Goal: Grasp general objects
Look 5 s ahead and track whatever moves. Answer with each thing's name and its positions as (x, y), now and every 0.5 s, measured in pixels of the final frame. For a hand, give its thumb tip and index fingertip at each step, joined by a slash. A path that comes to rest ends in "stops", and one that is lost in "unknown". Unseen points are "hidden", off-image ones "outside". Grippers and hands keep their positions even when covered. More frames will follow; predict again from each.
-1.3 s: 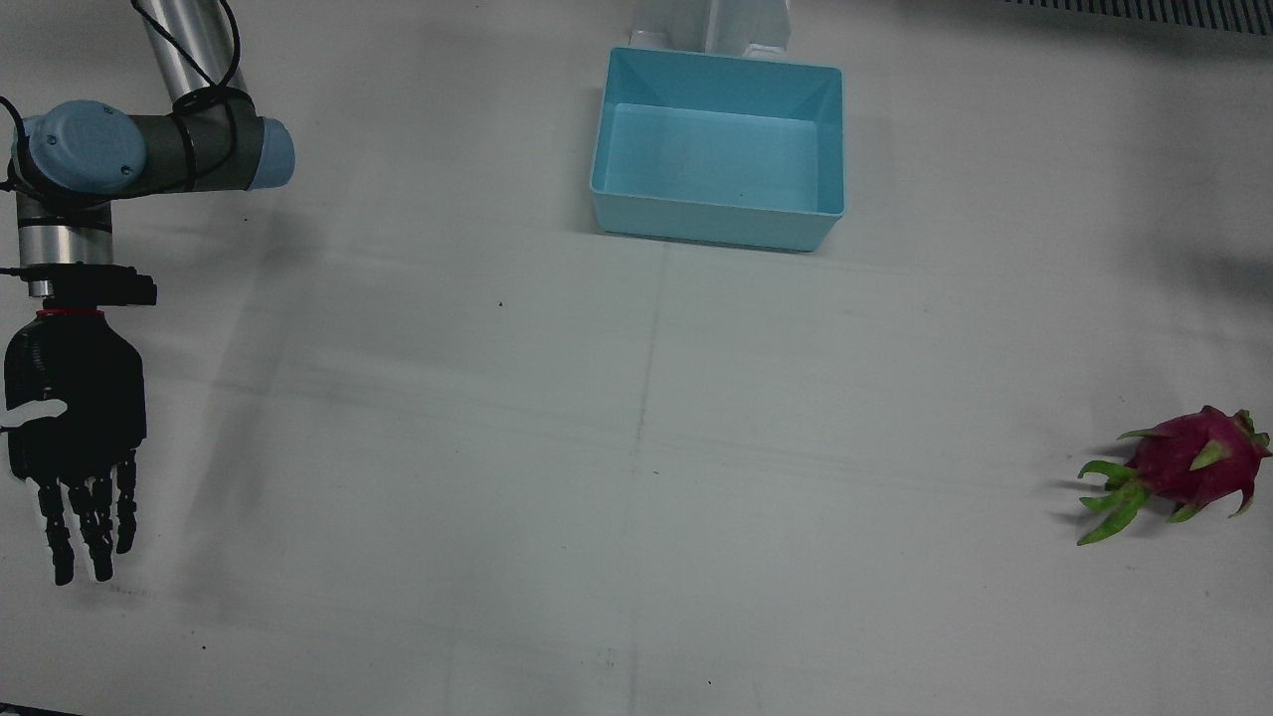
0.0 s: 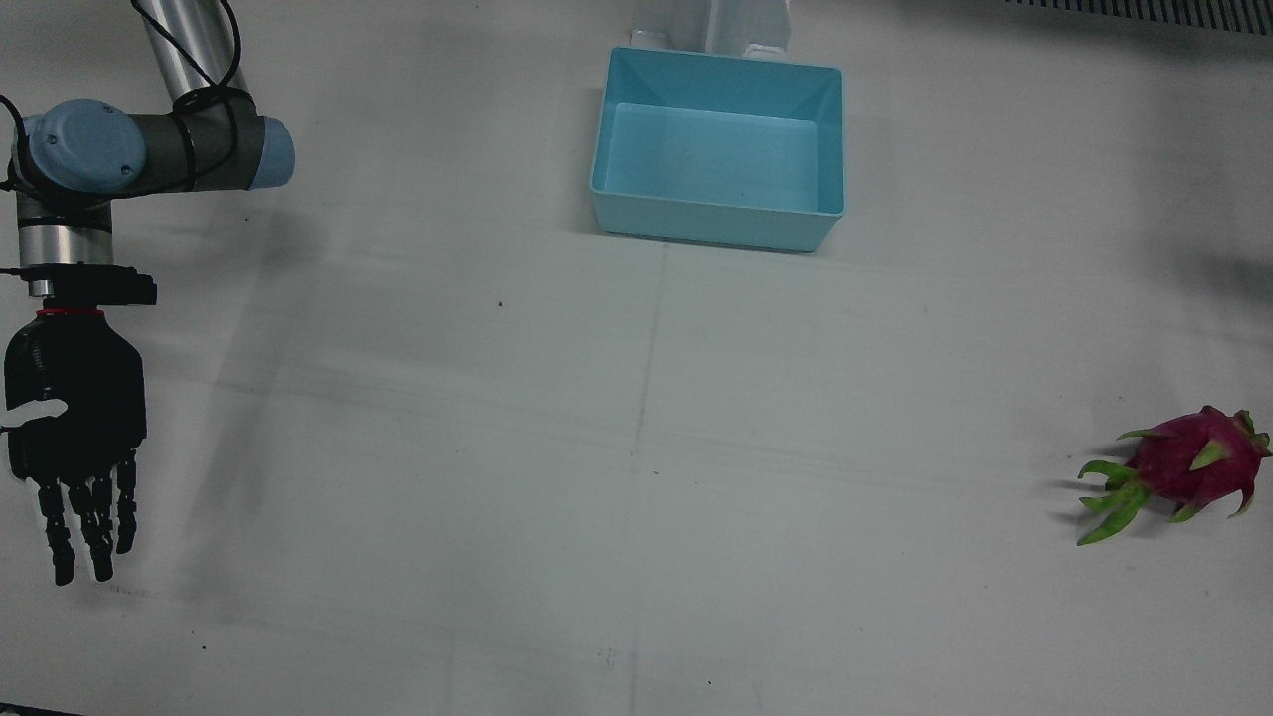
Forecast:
right robot hand: outside outside outside outside outside (1141, 350)/(1140, 447) (1157, 383)/(1158, 482) (1186, 404)/(1180, 502) (1191, 406)/(1180, 502) (1169, 400)/(1159, 495) (1158, 406)/(1148, 500)

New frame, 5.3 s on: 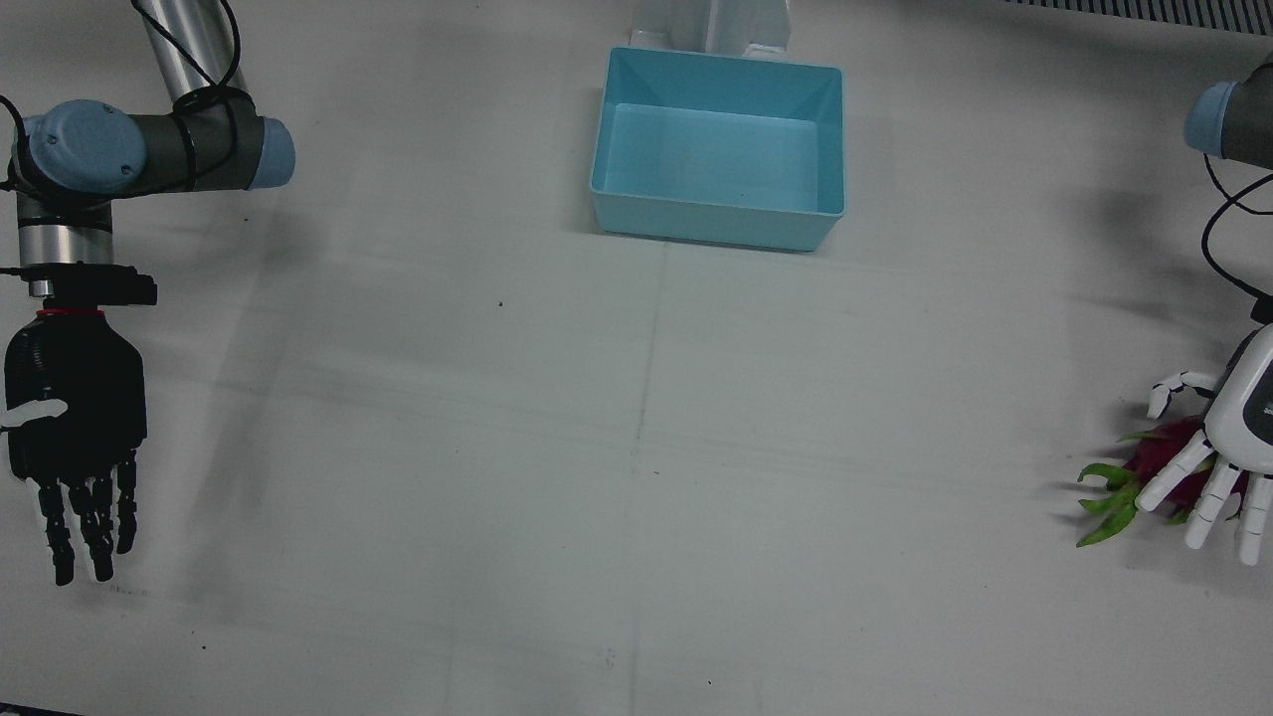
dragon fruit: (1186, 465) (1182, 465) (1178, 465) (1154, 437) (1125, 401) (1095, 365) (1063, 309) (1017, 231) (947, 126) (866, 64) (777, 40)
right robot hand: (1154, 414)/(1144, 505) (1165, 419)/(1132, 500) (1177, 424)/(1120, 494) (1169, 397)/(1104, 459) (1156, 360)/(1086, 415) (1143, 323)/(1068, 370) (1115, 271)/(1040, 311) (1071, 204)/(995, 231) (1005, 117)/(925, 120) (926, 62)/(841, 55) (836, 34)/(746, 29)

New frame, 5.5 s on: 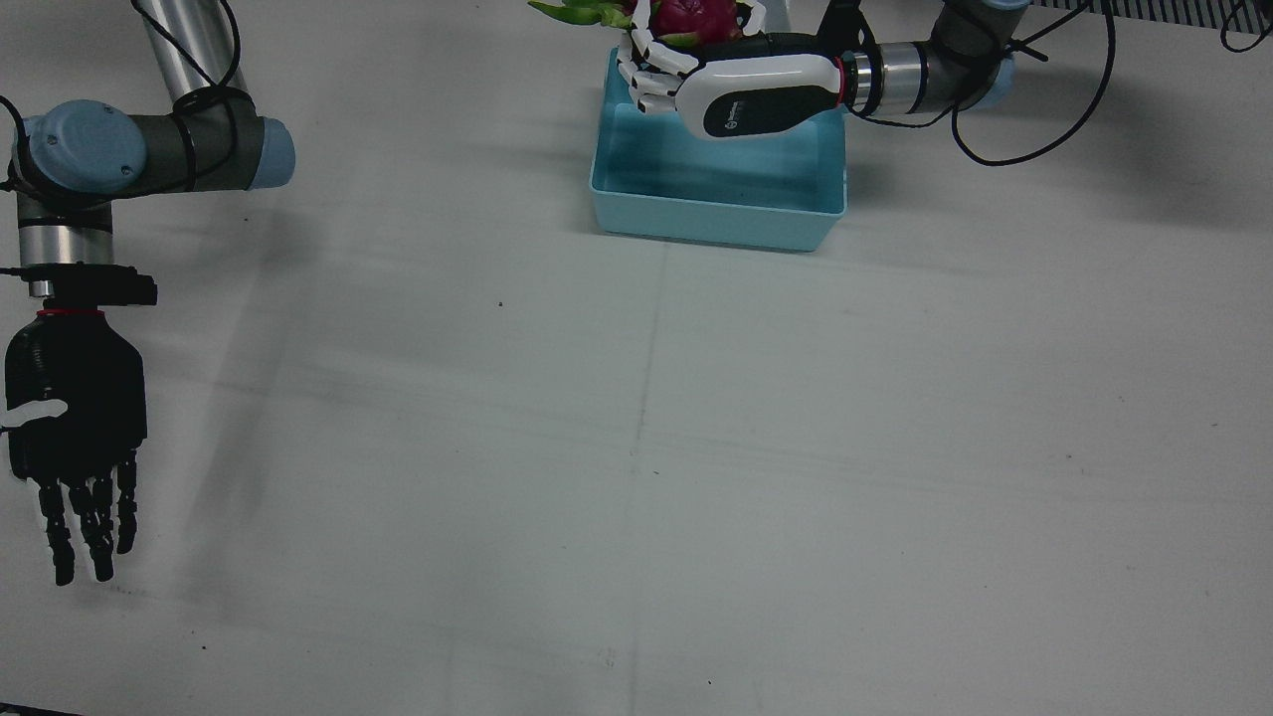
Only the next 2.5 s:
dragon fruit: (680, 14) (763, 49) (845, 84) (866, 40) (797, 75) (740, 115)
right robot hand: (740, 4)/(644, 0) (822, 35)/(727, 28) (903, 65)/(810, 56) (938, 16)/(832, 14) (901, 2)/(773, 9) (867, 4)/(724, 16)

